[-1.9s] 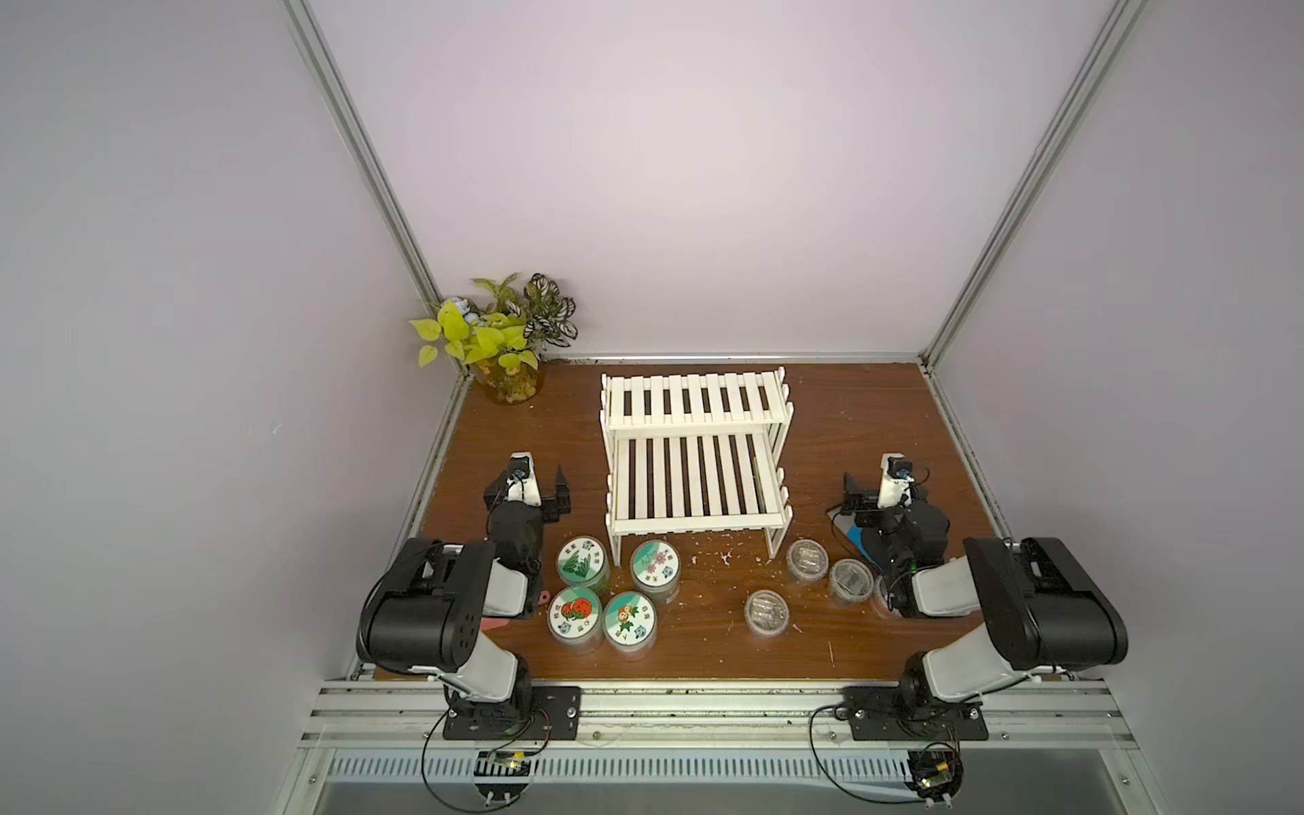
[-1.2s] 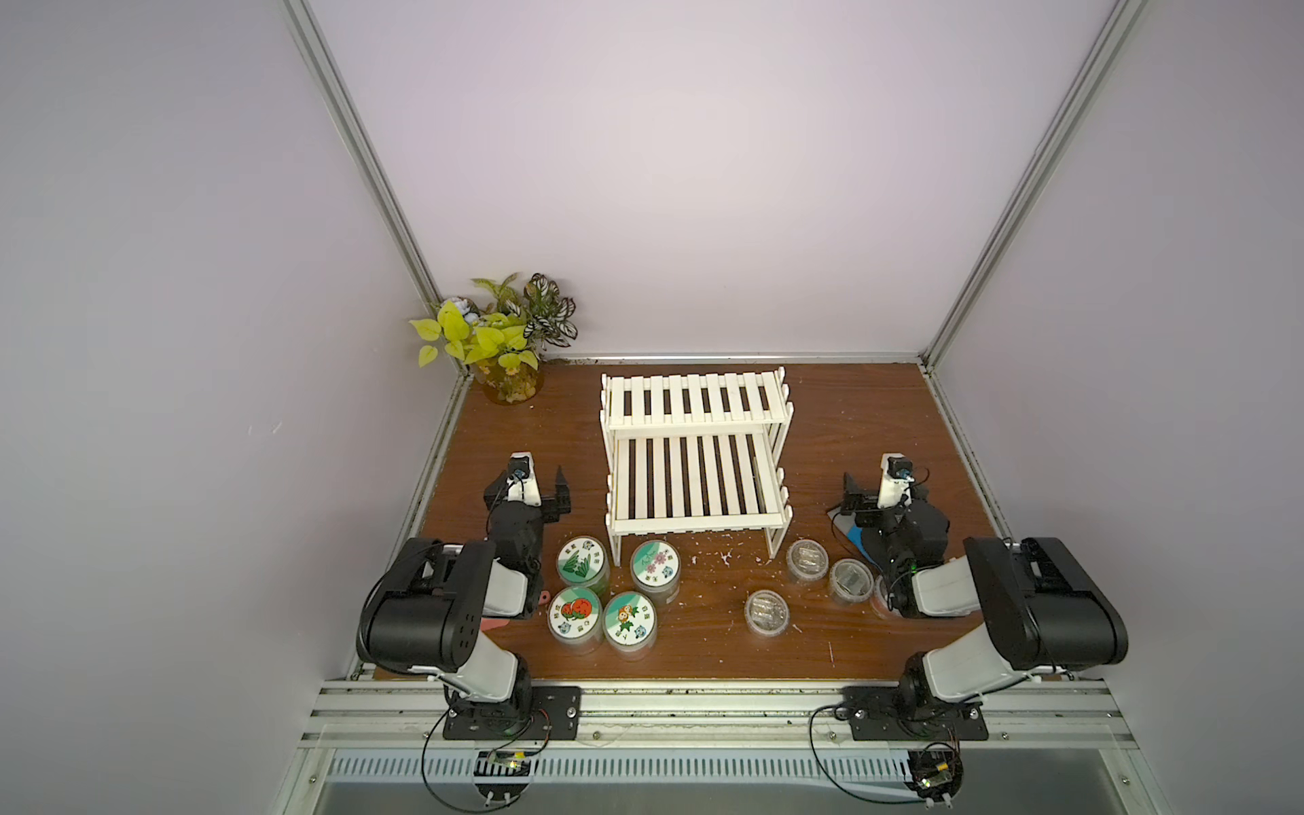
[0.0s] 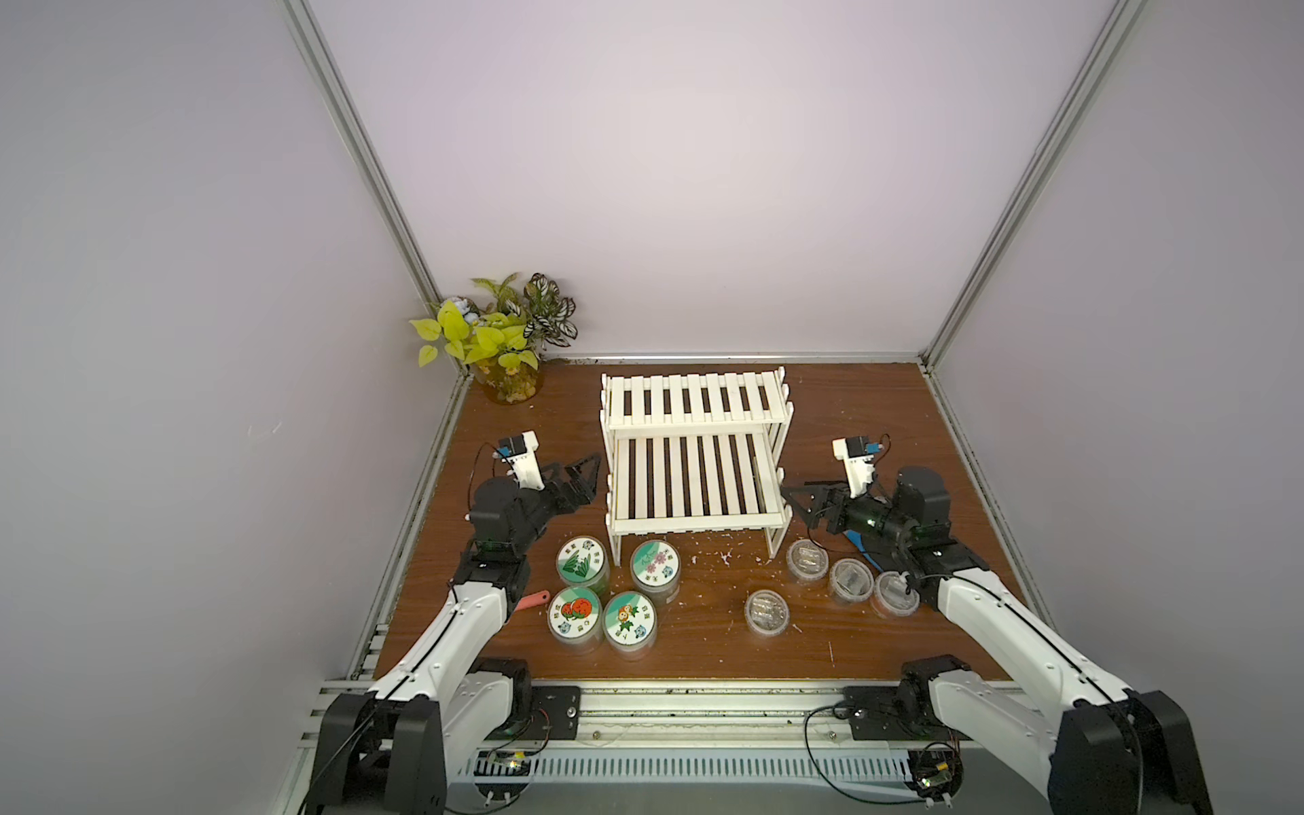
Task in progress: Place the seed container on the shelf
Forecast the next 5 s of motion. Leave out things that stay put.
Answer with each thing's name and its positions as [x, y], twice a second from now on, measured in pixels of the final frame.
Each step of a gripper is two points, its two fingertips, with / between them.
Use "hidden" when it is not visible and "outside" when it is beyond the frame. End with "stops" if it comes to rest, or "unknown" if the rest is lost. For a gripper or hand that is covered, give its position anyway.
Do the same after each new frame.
white slatted two-tier shelf: [697, 456] [709, 450] [733, 430] stops
robot's left gripper: [566, 465]/[600, 458] [629, 476]/[660, 474] [654, 455]/[683, 450] [620, 458]/[660, 457] [628, 480]/[676, 490] [664, 501]/[706, 531] [685, 517]/[719, 557] [697, 555]/[724, 601] stops
robot's right gripper: [784, 489]/[805, 485] [773, 495]/[791, 495] [787, 467]/[808, 472] [819, 459]/[850, 464] [791, 517]/[822, 510] [759, 583]/[791, 563] [754, 602]/[785, 578] [753, 613]/[790, 585] [748, 619]/[786, 592] stops

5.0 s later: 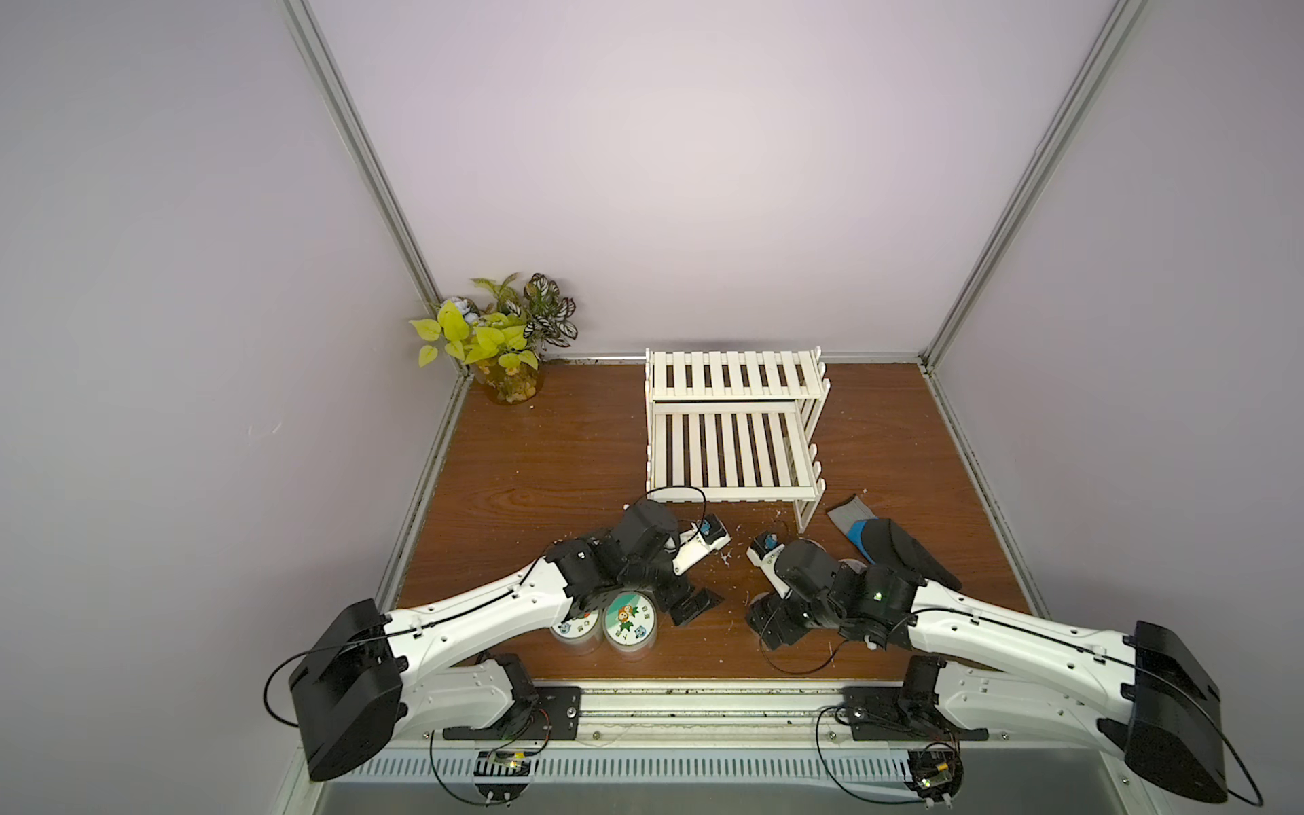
clear plastic seed container: [768, 613] [770, 613] [769, 577] [758, 508] [718, 407] [683, 363] stops
robot's left gripper: [698, 551]/[723, 600] [697, 548]/[722, 597] [696, 546]/[722, 595] [673, 486]/[713, 527] [630, 441]/[677, 463] [606, 412]/[651, 424] [613, 410]/[657, 424] [620, 411]/[662, 426] [621, 406]/[663, 421] stops
robot's right gripper: [748, 619]/[781, 595] [751, 632]/[786, 606] [759, 621]/[789, 600] [745, 510]/[779, 490] [697, 416]/[731, 397] [667, 369]/[699, 350] [673, 376]/[704, 358] [667, 371]/[701, 352] [665, 368]/[699, 350] [663, 368]/[699, 349] [660, 362]/[699, 339]

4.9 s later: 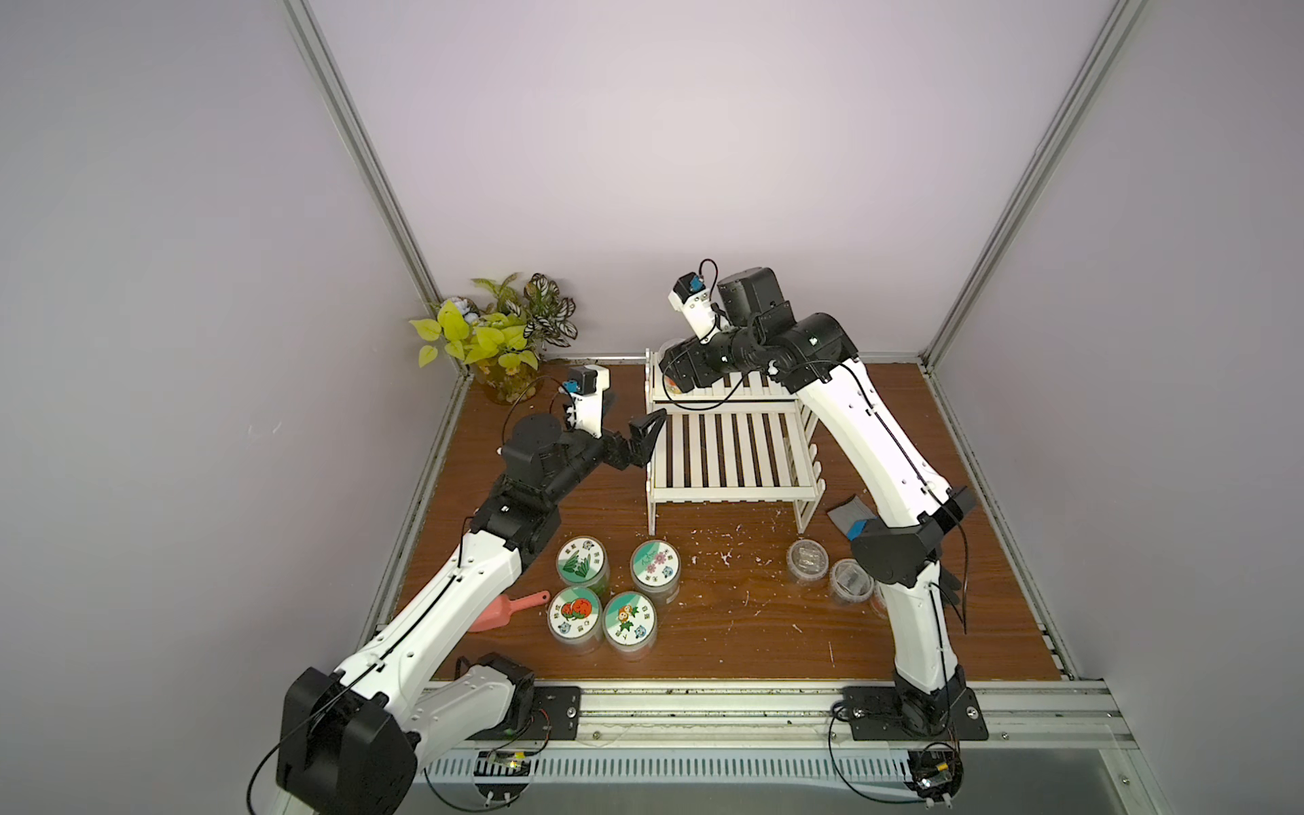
robot's right gripper: [663, 364]/[699, 344] [662, 364]/[703, 337] [663, 367]/[703, 348] [663, 354]/[704, 335] [661, 353]/[700, 335] [660, 354]/[701, 334] [662, 352]/[707, 329] [663, 359]/[695, 342] [664, 359]/[690, 336] [652, 365]/[673, 340] [651, 366]/[674, 339]

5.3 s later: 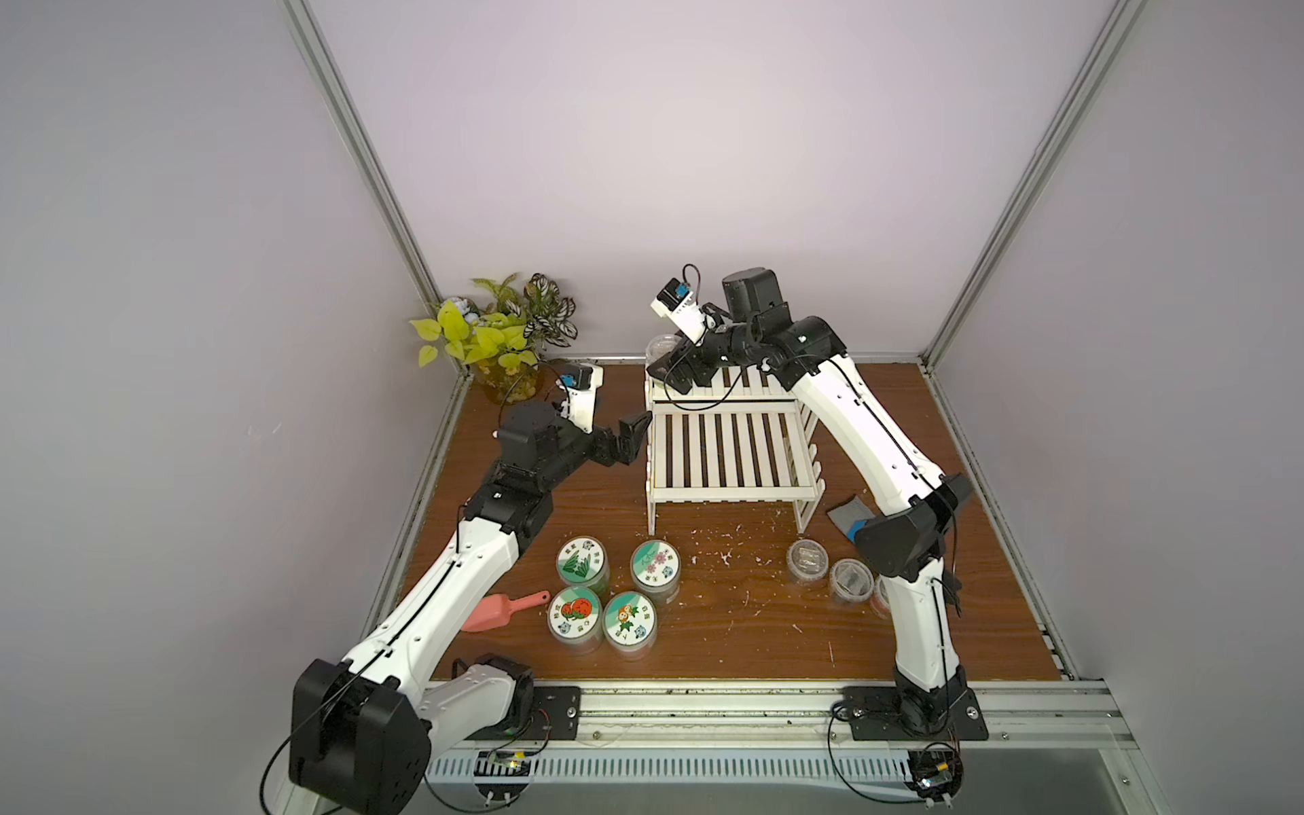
robot's left gripper: [605, 400]/[649, 415] [610, 401]/[652, 417] [613, 403]/[654, 419] [615, 414]/[655, 434] [645, 466]/[679, 496] [655, 475]/[687, 507] [714, 497]/[745, 534] [745, 511]/[778, 549] [738, 510]/[773, 546] stops
robot's right gripper: [648, 369]/[675, 337] [649, 368]/[678, 334] [656, 359]/[688, 323] [672, 372]/[707, 339] [737, 424]/[779, 394] [775, 488]/[823, 474] [796, 509]/[846, 505] [815, 524]/[856, 528] [798, 546]/[837, 545] stops

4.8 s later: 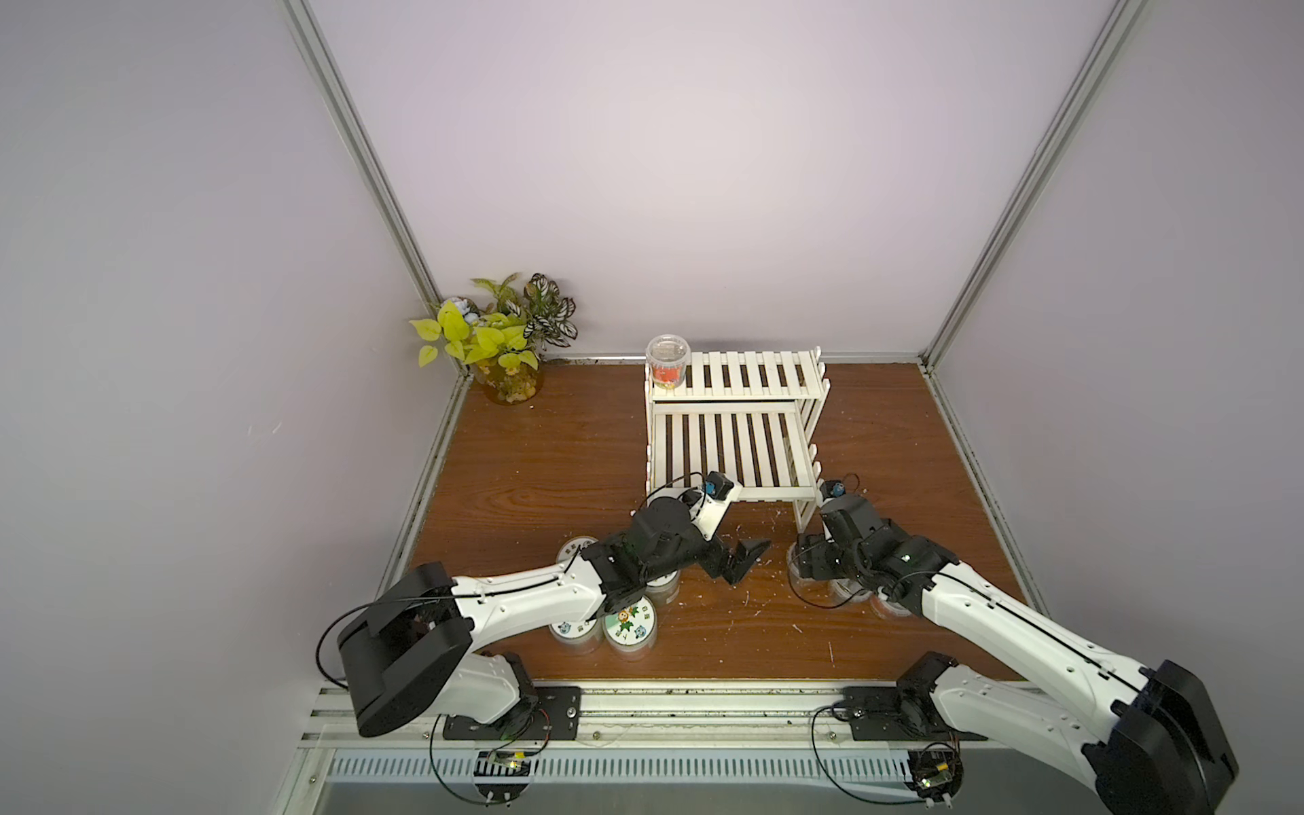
clear plastic seed container: [807, 562] [805, 564] [805, 566] [794, 568] [785, 569] [782, 570] [780, 570] [780, 570] [780, 570] [785, 562] [788, 510]
robot's left gripper: [731, 507]/[768, 542] [729, 506]/[766, 542] [732, 509]/[768, 545] [731, 509]/[767, 544] [724, 508]/[761, 544] [719, 515]/[751, 558] [718, 513]/[751, 557] [717, 512]/[750, 556] [717, 512]/[750, 555] [716, 511]/[749, 554] [703, 492]/[742, 532]
robot's right gripper: [796, 548]/[837, 544] [792, 550]/[831, 546] [788, 551]/[826, 546] [779, 557]/[815, 550] [766, 562]/[812, 546] [761, 569]/[803, 550] [759, 573]/[794, 555] [759, 574]/[793, 556] [759, 576]/[793, 558] [765, 572]/[797, 556] [770, 513]/[804, 498]

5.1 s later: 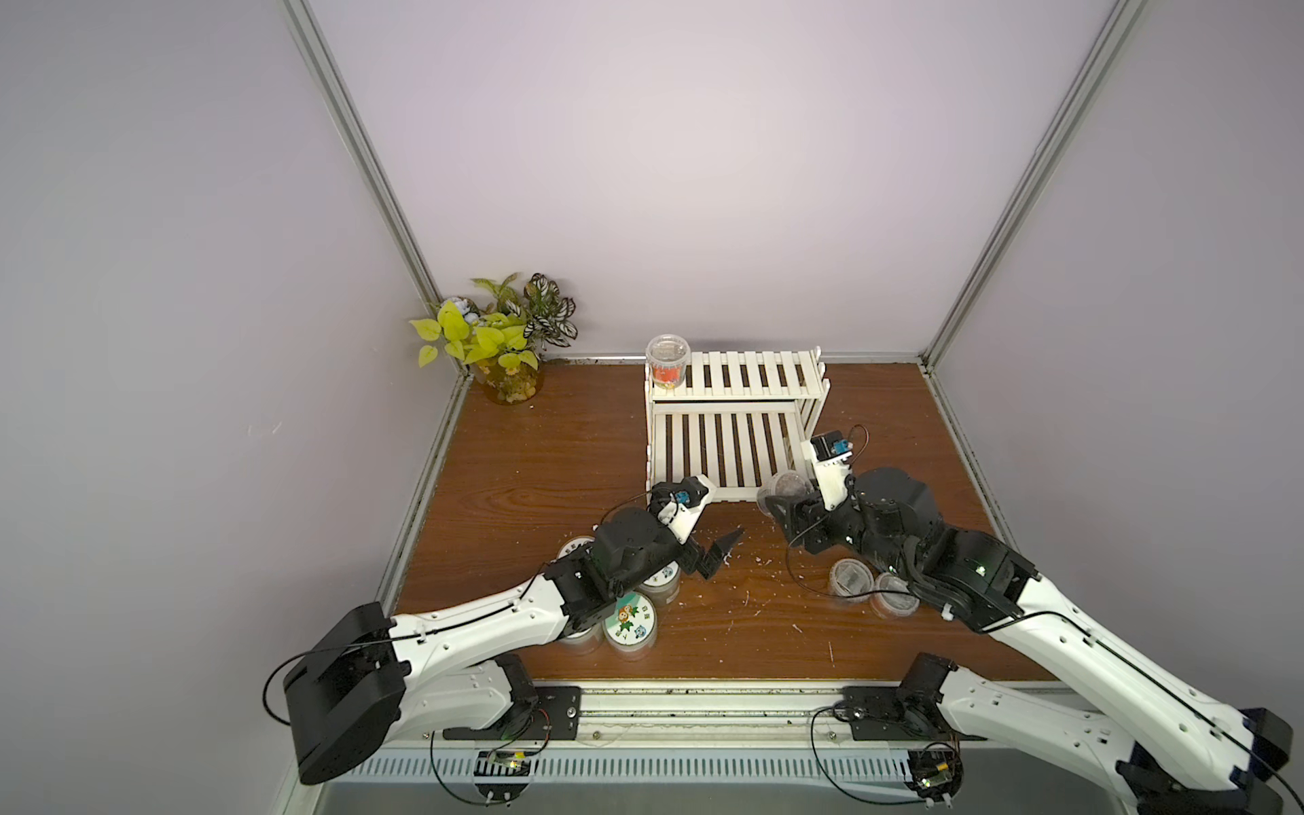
clear plastic seed container: [789, 497] [771, 443] [749, 395] [736, 374] [729, 369] [722, 365] stops
robot's left gripper: [700, 487]/[740, 527] [688, 463]/[731, 501] [664, 425]/[708, 461] [646, 412]/[690, 445] [643, 411]/[688, 439] [642, 408]/[688, 434] [645, 408]/[689, 433] [648, 409]/[692, 432] [649, 409]/[693, 429] [651, 410]/[695, 431] [657, 414]/[698, 443]
robot's right gripper: [768, 500]/[803, 485] [755, 443]/[793, 423] [726, 400]/[764, 379] [711, 363]/[748, 345] [697, 356]/[731, 339] [702, 363]/[736, 347] [704, 363]/[739, 346] [700, 362]/[736, 345] [700, 362]/[736, 344] [697, 359]/[739, 336] [724, 354]/[759, 314]

